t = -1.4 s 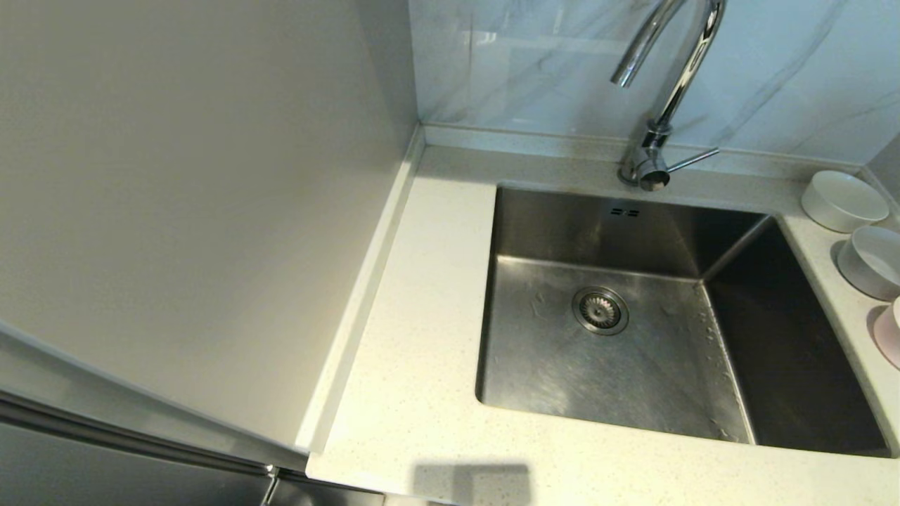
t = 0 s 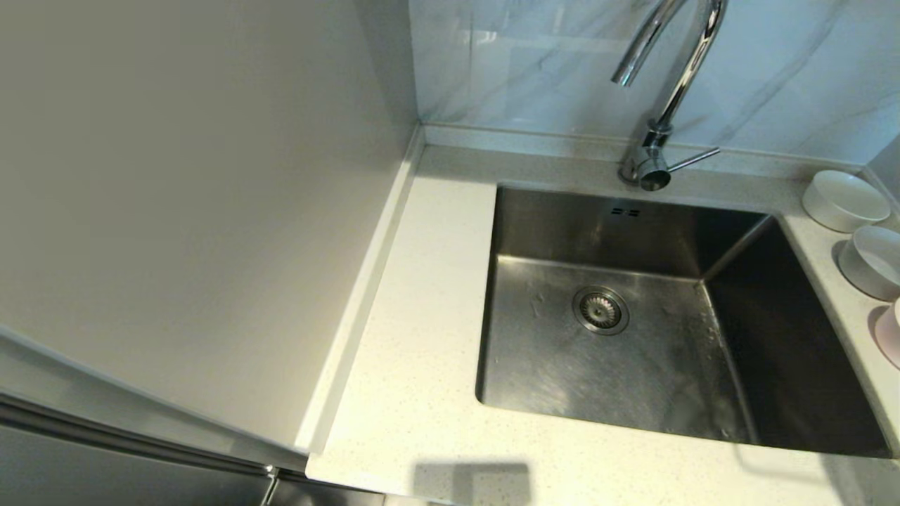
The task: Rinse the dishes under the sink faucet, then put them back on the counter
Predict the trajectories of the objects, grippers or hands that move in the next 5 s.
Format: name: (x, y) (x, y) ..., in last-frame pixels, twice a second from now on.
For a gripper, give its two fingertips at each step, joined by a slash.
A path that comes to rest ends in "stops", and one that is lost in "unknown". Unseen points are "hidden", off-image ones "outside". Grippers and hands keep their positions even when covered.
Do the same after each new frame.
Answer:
gray bowl: (880, 263) (882, 263) (883, 264) (885, 264) (885, 264) (885, 264) (885, 264) (885, 265) (887, 275) (890, 285) (892, 292)
pink bowl: (899, 335) (899, 335) (899, 336) (899, 337) (899, 337) (899, 337) (899, 337) (899, 338) (899, 347) (899, 356) (899, 363)
robot's right gripper: outside (853, 108)/(855, 108) (832, 163)/(834, 163) (817, 180)/(819, 180) (807, 190)/(808, 190) (815, 191)/(817, 191) (802, 194)/(840, 189) (788, 196)/(848, 189) (787, 207)/(850, 200) (821, 203)/(823, 203) (821, 187)/(823, 186)

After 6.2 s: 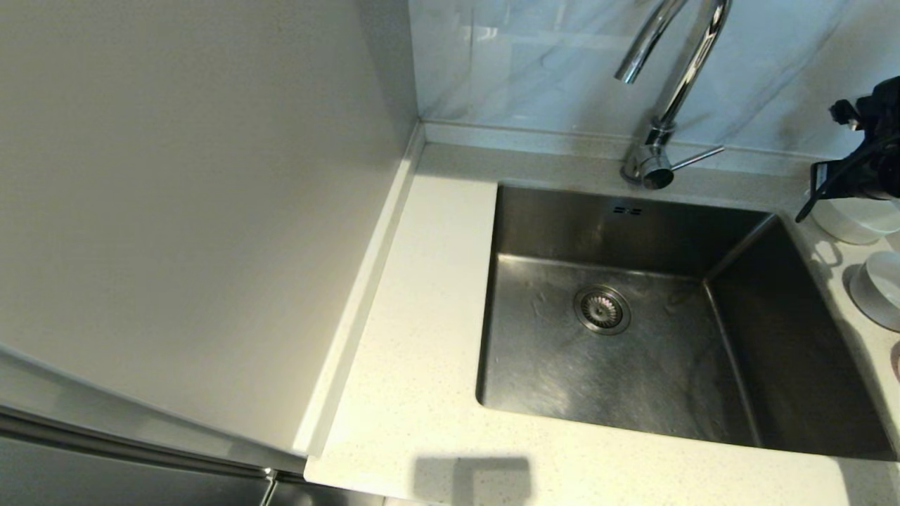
white bowl: (854, 215) (854, 215) (854, 215) (857, 214) (851, 215) (813, 240) (775, 264) (750, 280) (726, 296) (706, 309) (705, 310)
robot's right gripper: (817, 186)/(865, 183) (798, 198)/(863, 194) (795, 210)/(865, 206) (824, 210)/(855, 209) (819, 202)/(821, 202) (792, 178)/(794, 178) (737, 249)/(739, 249) (697, 284)/(699, 284) (684, 296)/(686, 296) (675, 299)/(704, 298) (686, 275)/(737, 273)

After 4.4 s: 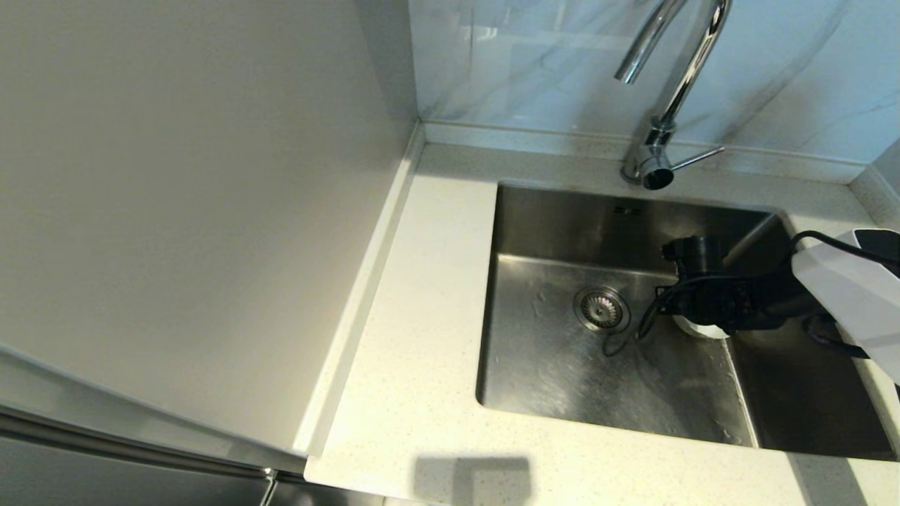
gray bowl: hidden hidden hidden (892, 292) (892, 292) (892, 292) (892, 292) (892, 292) (883, 291) (835, 282) (770, 284)
robot's right gripper: (677, 300)/(699, 299) (681, 284)/(727, 283) (758, 226)/(836, 223) (850, 201)/outside (829, 239)/outside (828, 257)/outside (814, 260)/(894, 285) (830, 263)/outside (847, 273)/(882, 287) (780, 255)/(783, 256) (729, 274)/(732, 274)

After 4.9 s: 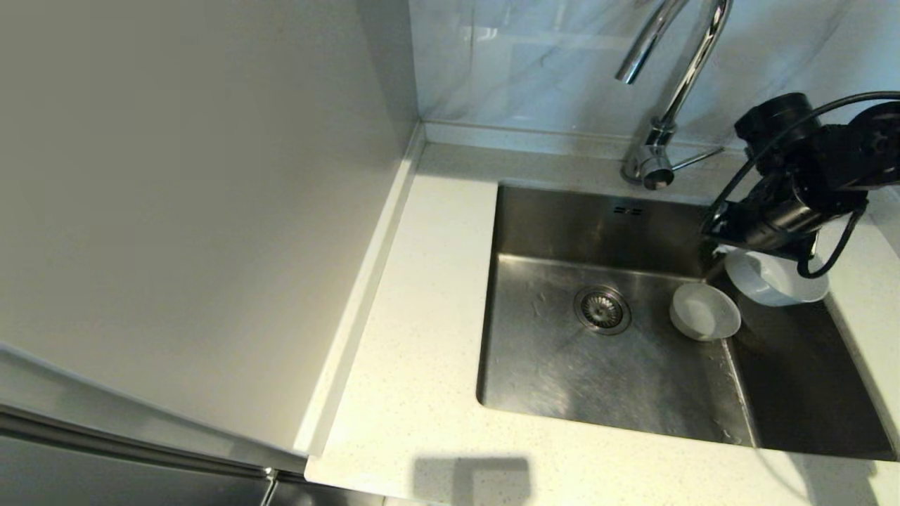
gray bowl: (776, 273) (753, 317) (729, 361) (727, 380) stops
robot's right gripper: (734, 251)/(737, 252) (709, 326)/(712, 326) (682, 356)/(684, 357) (688, 369)/(691, 369) (674, 364)/(709, 372) (721, 339)/(788, 347) (875, 339)/outside outside outside outside outside

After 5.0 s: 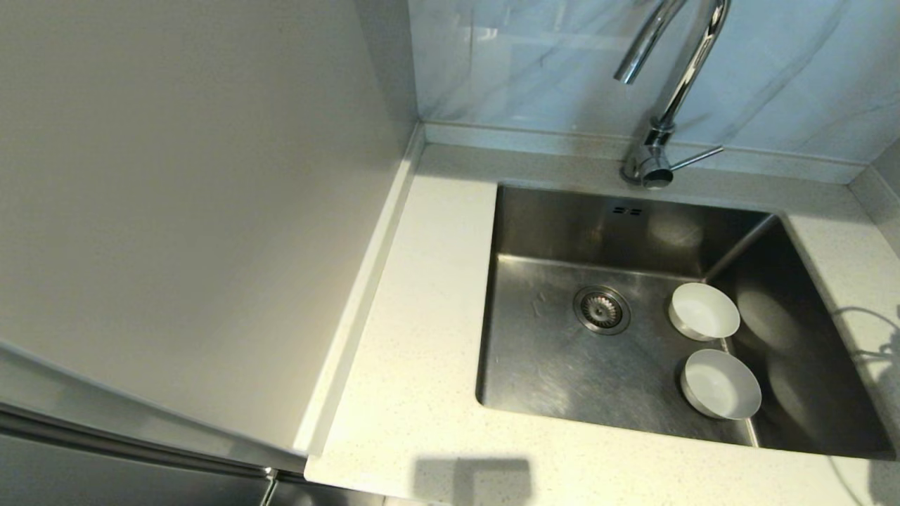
pink bowl: hidden (882, 387) (741, 347) (658, 346) (629, 353) stops
robot's right gripper: outside (849, 353)/(851, 355) (693, 323)/(695, 323) (616, 333)/(618, 333) (595, 341)/(596, 341) (590, 349)/(592, 349) (590, 356)/(592, 357) (579, 348)/(609, 353) (596, 315)/(647, 326) (725, 246)/(815, 274) outside

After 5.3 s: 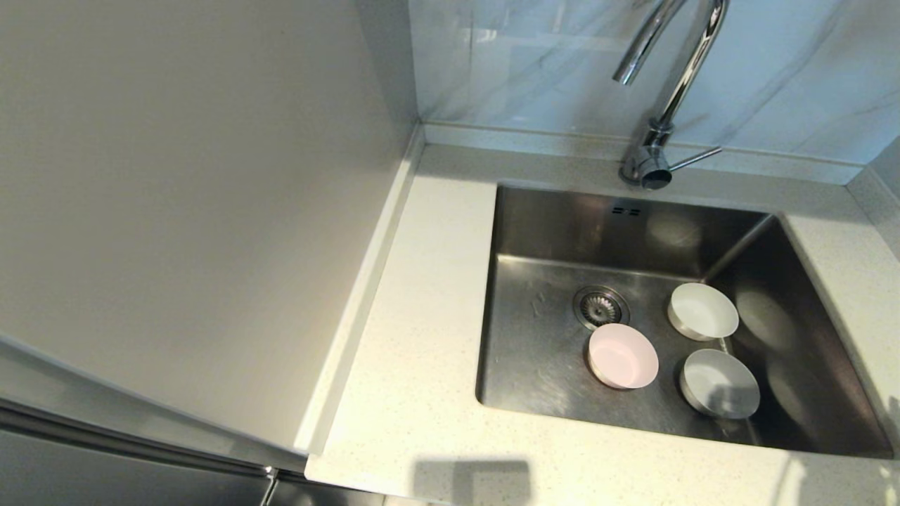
robot's right gripper: outside outside outside (868, 240)/outside (805, 115)/(894, 117) (842, 151)/(844, 151) (846, 133)/(848, 133) (774, 117)/(776, 117) (693, 128)/(694, 128) (685, 149)/(687, 149) (692, 165)/(693, 165)

